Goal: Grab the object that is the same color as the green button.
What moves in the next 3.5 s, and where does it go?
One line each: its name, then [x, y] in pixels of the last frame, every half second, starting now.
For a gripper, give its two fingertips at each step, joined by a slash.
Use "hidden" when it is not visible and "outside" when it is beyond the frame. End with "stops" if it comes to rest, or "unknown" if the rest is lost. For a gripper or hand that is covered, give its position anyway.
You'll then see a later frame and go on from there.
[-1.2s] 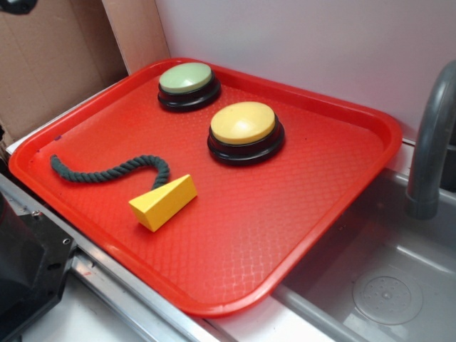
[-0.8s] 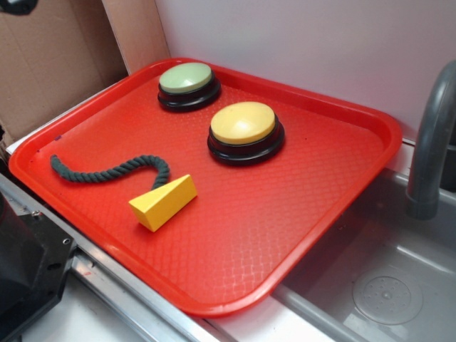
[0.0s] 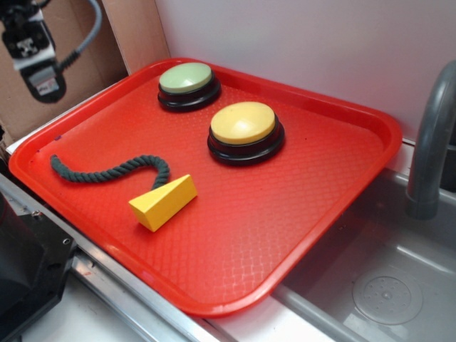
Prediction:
dark green rope: [116, 171] [116, 171] [116, 171] [116, 171] [116, 168] [110, 171] [107, 147] [105, 123]
robot's right gripper: [49, 58]/[61, 88] [71, 98]/[74, 131] [93, 136]/[94, 170] [101, 168]/[101, 200] [106, 168]/[106, 190] [102, 175]/[102, 186] [87, 159]/[90, 166] [91, 107]/[98, 111]

